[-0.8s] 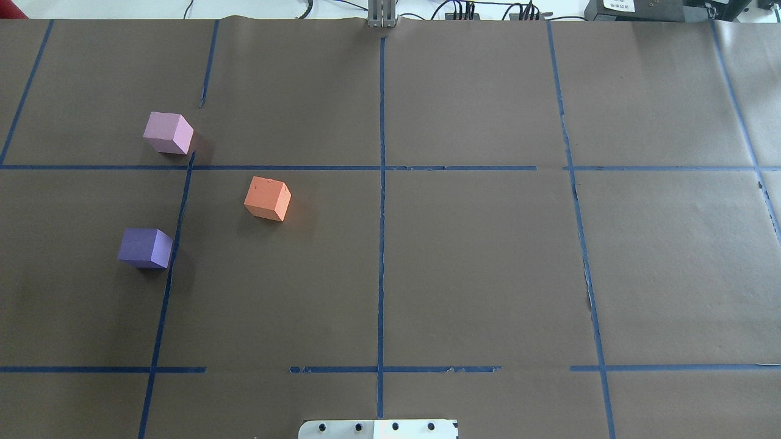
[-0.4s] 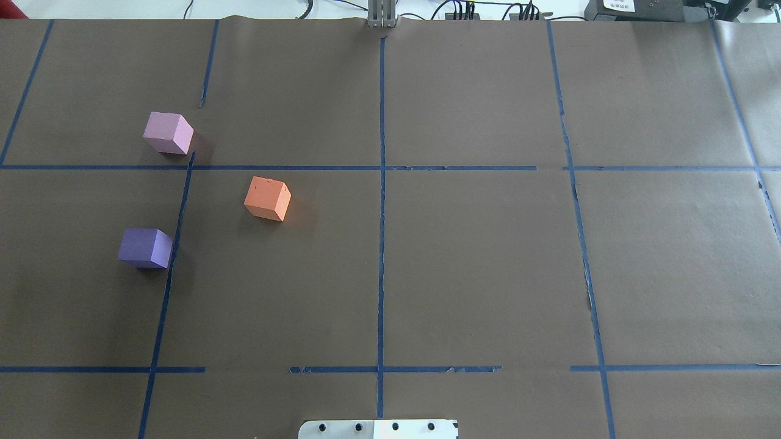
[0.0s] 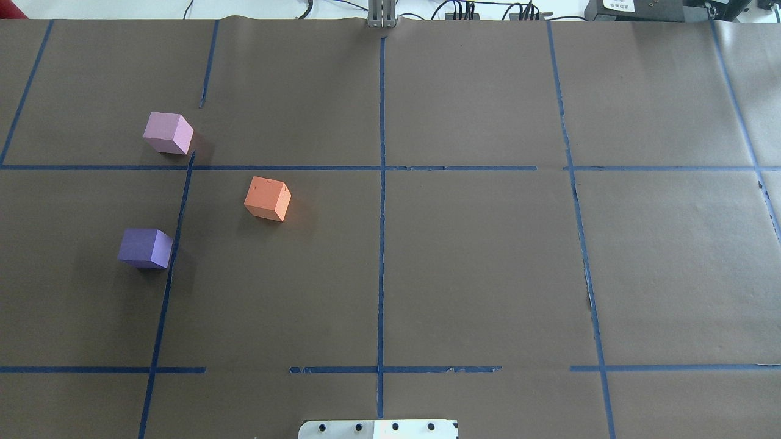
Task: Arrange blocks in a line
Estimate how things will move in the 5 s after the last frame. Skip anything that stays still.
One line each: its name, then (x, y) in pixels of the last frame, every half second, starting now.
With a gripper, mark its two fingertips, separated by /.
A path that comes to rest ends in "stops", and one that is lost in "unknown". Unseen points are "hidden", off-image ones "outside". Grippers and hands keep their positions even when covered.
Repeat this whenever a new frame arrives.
orange block: (267, 199) (267, 199) (267, 199) (267, 199) (253, 197) (184, 190) (140, 183) (157, 186) stops
robot's left gripper: outside (111, 135)/(150, 138) (233, 169)/(274, 171) (247, 189)/(288, 192) (251, 196)/(279, 198) (163, 183)/(190, 186) (130, 180)/(157, 182) (138, 181)/(172, 182) (103, 160)/(147, 161) outside outside

